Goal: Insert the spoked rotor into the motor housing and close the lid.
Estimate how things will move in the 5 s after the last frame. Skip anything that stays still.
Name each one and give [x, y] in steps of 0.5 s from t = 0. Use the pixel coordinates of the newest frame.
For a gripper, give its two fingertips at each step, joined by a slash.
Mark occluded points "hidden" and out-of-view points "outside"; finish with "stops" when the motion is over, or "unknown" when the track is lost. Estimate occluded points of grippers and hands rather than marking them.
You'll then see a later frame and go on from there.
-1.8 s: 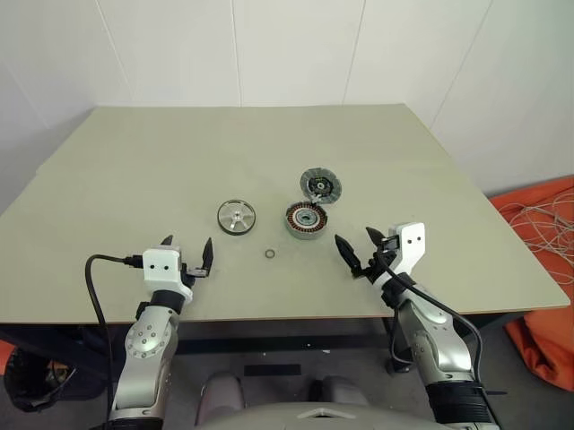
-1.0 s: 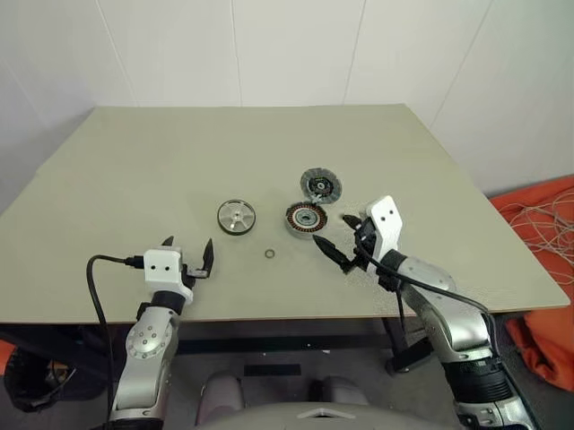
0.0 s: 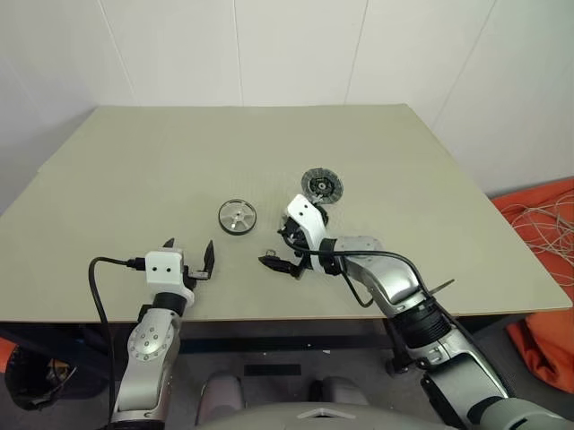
small metal ring: [270, 254] [270, 254] [271, 253] [272, 252] [267, 233] [288, 207] [295, 211] [302, 215] stops
right gripper: [258, 258]/[279, 231] [255, 265]/[274, 239] [263, 260]/[274, 244] [269, 254]/[274, 248] [265, 236]/[270, 229] [286, 211]/[291, 204] [293, 215]/[298, 208] [300, 219]/[305, 212] [302, 220]/[308, 213] [304, 219]/[312, 207] [307, 218]/[313, 205]

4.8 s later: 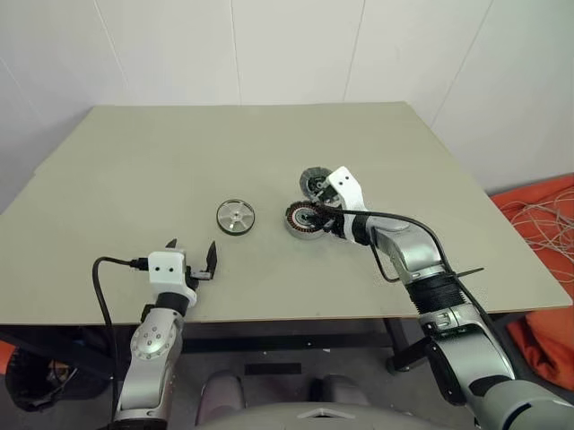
right gripper: [306, 219]/[313, 204] [308, 216]/[313, 206] [310, 214]/[313, 208] [303, 216]/[306, 212] [300, 218]/[304, 213] [295, 216]/[299, 212] [294, 207]/[298, 203] [297, 214]/[301, 210] [300, 219]/[304, 215] [303, 217]/[307, 213] [302, 225]/[324, 202]

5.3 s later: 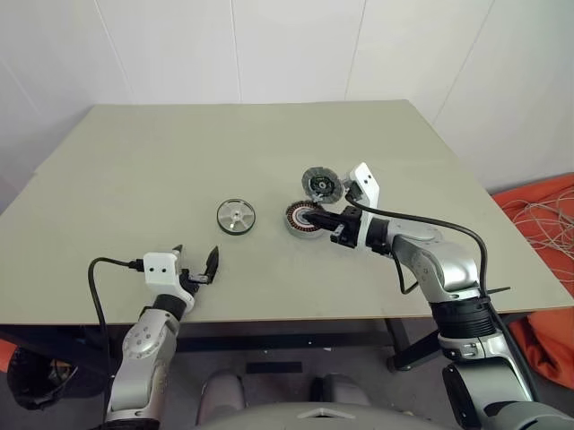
silver spoked rotor: [237, 217] [237, 217] [237, 217] [240, 216] [242, 214] [242, 213] [282, 201] [303, 201] [312, 211] [314, 213] [317, 212]
left gripper: [182, 245]/[217, 245] [190, 234]/[213, 222] [205, 230]/[220, 215] [222, 225]/[231, 211] [234, 217]/[239, 211] [233, 219]/[237, 213] [271, 207]/[275, 201] [292, 205]/[295, 200] [301, 216]/[305, 210] [304, 217]/[307, 211] [306, 217]/[310, 211]
right gripper: [302, 215]/[340, 186] [296, 220]/[328, 192] [293, 225]/[325, 196] [291, 228]/[323, 198] [290, 228]/[322, 198] [291, 229]/[324, 199] [294, 234]/[328, 202] stops

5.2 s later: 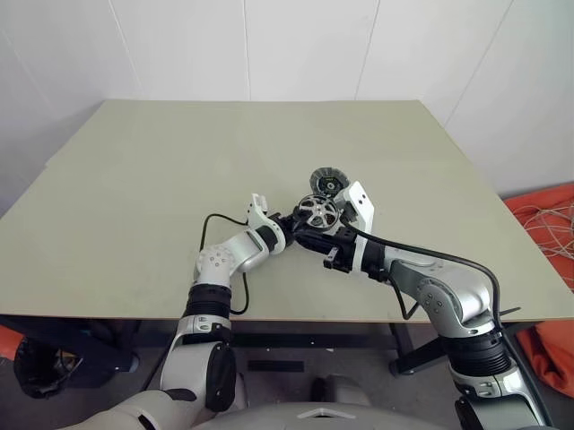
silver spoked rotor: [318, 212] [319, 213] [320, 213] [319, 213] [320, 212] [318, 212] [317, 212] [316, 212] [313, 214] [306, 216] [304, 216]
left gripper: [308, 217]/[312, 211] [301, 210]/[310, 193] [293, 197]/[304, 171] [272, 189]/[284, 166] [248, 214]/[256, 200] [266, 222]/[271, 214] [268, 223]/[272, 216] [270, 223]/[273, 218] [271, 223]/[274, 219] stops
right gripper: [293, 235]/[329, 203] [293, 235]/[329, 203] [292, 235]/[329, 203] [291, 233]/[328, 202] [299, 223]/[333, 197] [328, 210]/[346, 193] [331, 214]/[345, 197] [334, 218]/[345, 201] [333, 219]/[342, 203] [323, 218]/[332, 204] [296, 211]/[304, 206]

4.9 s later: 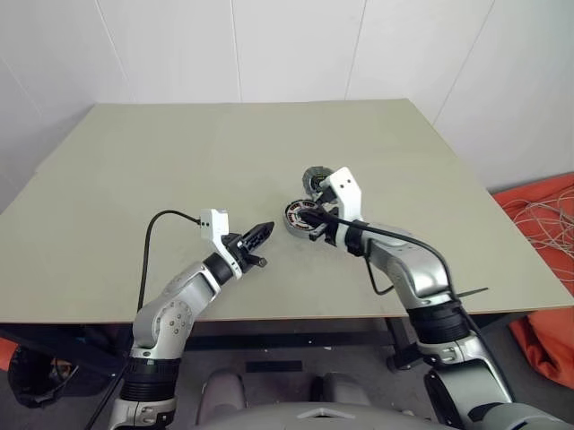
round grey motor lid: [324, 185] [324, 185] [324, 185] [324, 185] [324, 185] [324, 185] [332, 186] [341, 189] [342, 192] [324, 199] hidden
right gripper: [298, 213]/[307, 208] [289, 202]/[294, 200] [297, 202]/[305, 196] [303, 200]/[313, 192] [298, 235]/[317, 205] [306, 238]/[321, 200] [313, 235]/[325, 201] [318, 232]/[328, 204] [312, 228]/[323, 210] [325, 237]/[330, 215] [276, 214]/[291, 202]

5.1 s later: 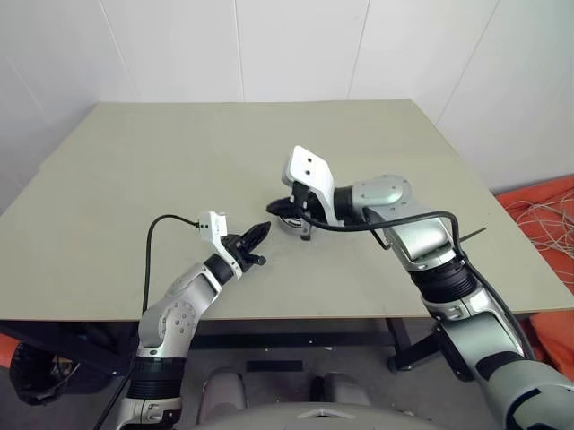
round grey motor lid: hidden hidden [322, 201] [311, 205] [301, 209] [302, 207] [302, 209] [302, 212] stops
right gripper: [266, 209]/[283, 199] [308, 191]/[318, 185] [335, 198]/[339, 189] [314, 210]/[321, 197] [292, 222]/[303, 205] [279, 203]/[308, 186] [281, 209]/[307, 189] [283, 214]/[311, 196] [285, 215]/[311, 197] stops

